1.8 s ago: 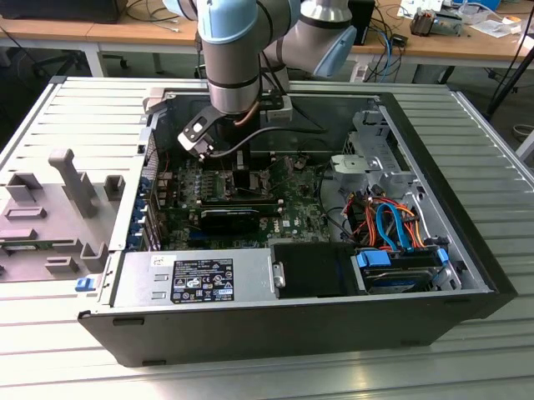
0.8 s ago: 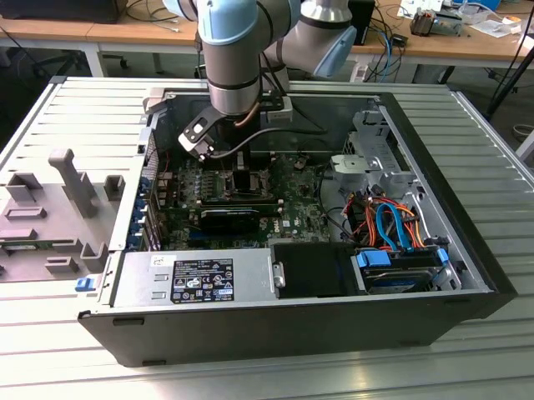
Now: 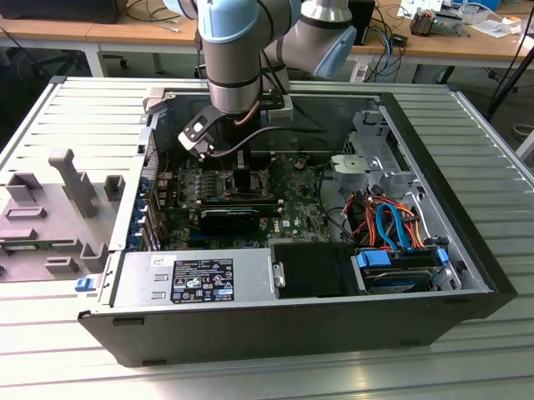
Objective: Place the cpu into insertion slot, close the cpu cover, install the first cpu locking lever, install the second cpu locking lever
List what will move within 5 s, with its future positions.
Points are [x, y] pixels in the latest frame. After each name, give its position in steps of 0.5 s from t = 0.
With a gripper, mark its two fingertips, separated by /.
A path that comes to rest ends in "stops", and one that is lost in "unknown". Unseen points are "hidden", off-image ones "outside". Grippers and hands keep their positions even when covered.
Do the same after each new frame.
gripper: [244, 195]/[243, 176] [244, 192]/[243, 174] [245, 192]/[244, 174] [245, 188]/[244, 170] [245, 182]/[244, 174] [245, 177]/[245, 176] [246, 173]/[246, 173] [246, 170]/[246, 169] [240, 170]/[240, 170] stops

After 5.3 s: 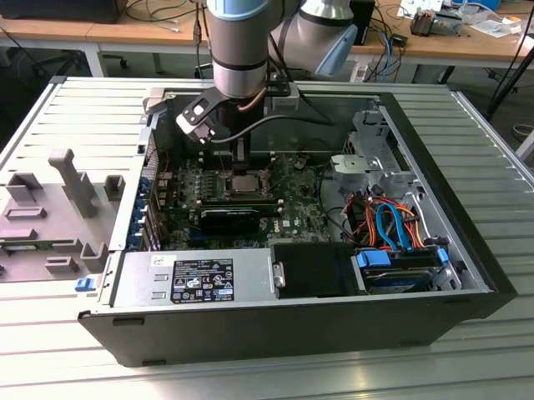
gripper: [240, 175]/[240, 175] [243, 175]/[243, 175] [243, 173]/[243, 172] [244, 170]/[244, 170] [244, 166]/[244, 166] [244, 164]/[244, 164] [244, 164]/[244, 164] [244, 164]/[244, 164] [248, 164]/[248, 164] [252, 164]/[252, 164] [256, 164]/[255, 164]

